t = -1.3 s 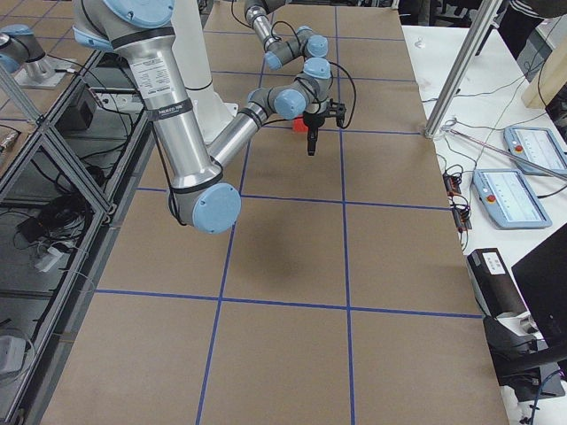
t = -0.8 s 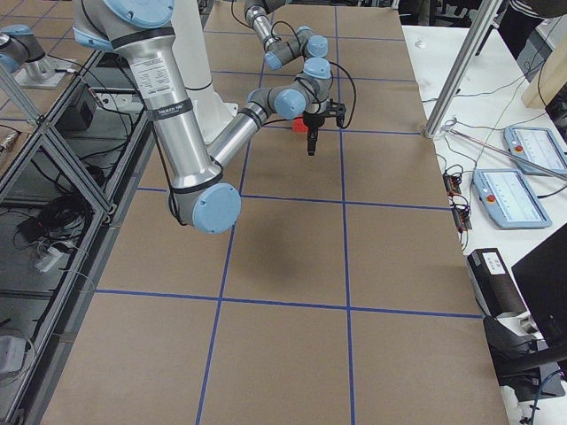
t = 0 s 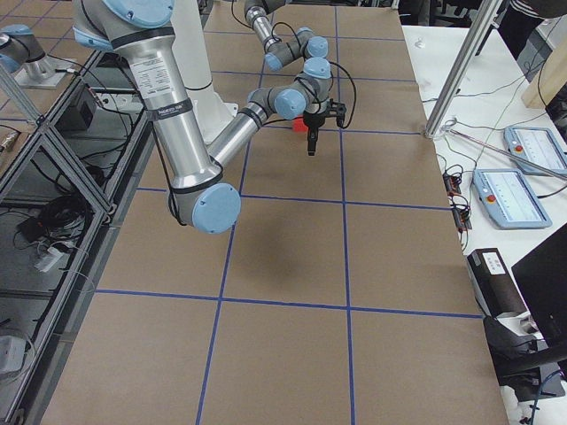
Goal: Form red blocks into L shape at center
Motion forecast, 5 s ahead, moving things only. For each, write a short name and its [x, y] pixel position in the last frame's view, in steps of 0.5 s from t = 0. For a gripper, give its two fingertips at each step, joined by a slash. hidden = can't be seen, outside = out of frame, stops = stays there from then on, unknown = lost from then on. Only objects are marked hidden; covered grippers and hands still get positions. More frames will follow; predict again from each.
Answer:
robot's left gripper: [305, 112]/[315, 113] [305, 113]/[316, 114] [305, 113]/[316, 114] [305, 114]/[316, 114] [305, 114]/[316, 114] [303, 113]/[318, 114] [302, 112]/[320, 113] [299, 104]/[318, 106] [288, 69]/[305, 74] [304, 31]/[313, 38] [314, 3]/[317, 11]
robot's right gripper: [313, 137]/[311, 154] [313, 137]/[311, 154] [313, 137]/[311, 154] [313, 137]/[311, 154] [313, 137]/[311, 154] [313, 137]/[311, 154] [313, 137]/[311, 154] [313, 137]/[311, 154] [321, 147]/[320, 165] [330, 179]/[331, 201] [333, 222]/[337, 249]

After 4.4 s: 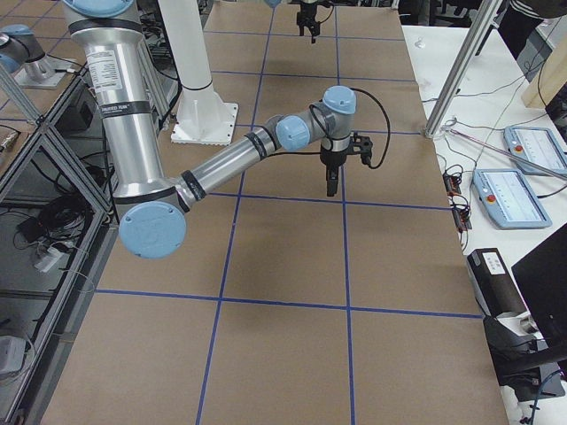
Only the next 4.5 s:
robot's left gripper: [301, 37]/[312, 44] [312, 6]/[317, 14] outside/[319, 2] outside outside stops
robot's right gripper: [329, 173]/[330, 194] [333, 218]/[337, 244] [333, 235]/[336, 264] [334, 240]/[336, 269] [334, 242]/[336, 272] [323, 249]/[324, 279] [323, 254]/[323, 284] [321, 248]/[321, 278] [322, 242]/[322, 272] [319, 240]/[319, 270]

